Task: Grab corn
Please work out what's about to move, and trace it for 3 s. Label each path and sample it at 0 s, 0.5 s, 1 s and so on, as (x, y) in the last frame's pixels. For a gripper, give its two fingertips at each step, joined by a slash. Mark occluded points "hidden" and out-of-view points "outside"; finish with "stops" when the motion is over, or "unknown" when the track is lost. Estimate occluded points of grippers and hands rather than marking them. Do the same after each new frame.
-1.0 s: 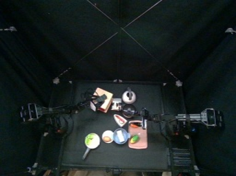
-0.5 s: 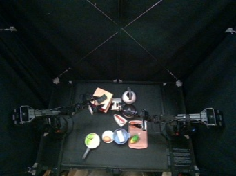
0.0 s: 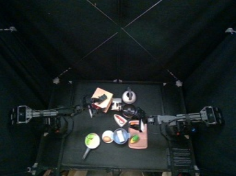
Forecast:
left gripper: (99, 100)/(102, 108) (96, 101)/(99, 110) stops
right gripper: (131, 119)/(131, 127) (131, 120)/(129, 128) (130, 128)/(131, 136) (130, 133)/(133, 141) (131, 134)/(134, 141) stops

